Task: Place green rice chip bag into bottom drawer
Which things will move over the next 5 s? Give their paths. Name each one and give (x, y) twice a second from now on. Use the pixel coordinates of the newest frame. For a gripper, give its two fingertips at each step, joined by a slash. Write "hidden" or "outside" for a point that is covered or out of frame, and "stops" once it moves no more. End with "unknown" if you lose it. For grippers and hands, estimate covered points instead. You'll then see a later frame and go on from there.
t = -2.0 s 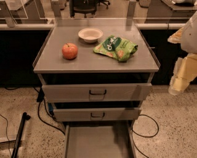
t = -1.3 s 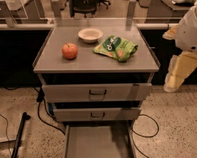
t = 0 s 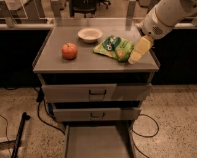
robot gripper with yellow fingers: (131, 62)/(137, 27) (130, 61)/(136, 27) (124, 58)/(134, 28) (121, 58)/(132, 32) (117, 59)/(130, 35) (117, 59)/(127, 38) (116, 58)/(125, 42) (116, 57)/(121, 46) (116, 56)/(118, 50) (117, 56)/(119, 51) (122, 55)/(124, 51)

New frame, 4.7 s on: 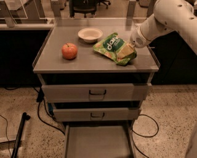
green rice chip bag: (115, 49) (120, 51) (124, 53) (128, 56) (132, 62) (133, 75) (132, 83) (127, 90) (118, 107) (112, 117) (109, 123)
robot gripper with yellow fingers: (118, 56)/(120, 52) (124, 55)/(125, 50) (129, 55)/(131, 50) (134, 57)/(136, 52) (139, 62)/(141, 57) (140, 75)/(142, 70) (139, 83)/(141, 78) (134, 90)/(136, 85) (124, 107)/(126, 103) (118, 118)/(119, 114) (115, 124)/(116, 121)

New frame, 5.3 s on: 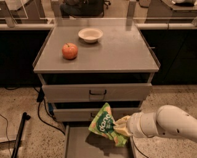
green rice chip bag: (109, 126) (115, 126) (114, 130) (113, 135) (115, 138) (113, 138) (111, 140) (111, 141) (111, 139) (108, 139) (106, 138)
robot gripper with yellow fingers: (114, 127)/(115, 124) (119, 127)/(120, 123) (118, 130)/(119, 126) (117, 134)/(118, 131) (118, 137)/(119, 134) (117, 138)/(118, 135) (115, 141)/(116, 138) (114, 141)/(115, 138) (114, 140)/(115, 137) (111, 139)/(112, 136) (109, 138)/(110, 135)

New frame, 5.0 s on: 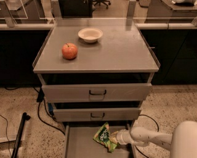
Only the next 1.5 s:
green rice chip bag: (106, 138) (104, 138) (101, 139) (101, 139)
robot gripper with yellow fingers: (109, 138)/(110, 135) (107, 139)/(108, 136) (105, 141)/(106, 138) (105, 141)/(106, 138)

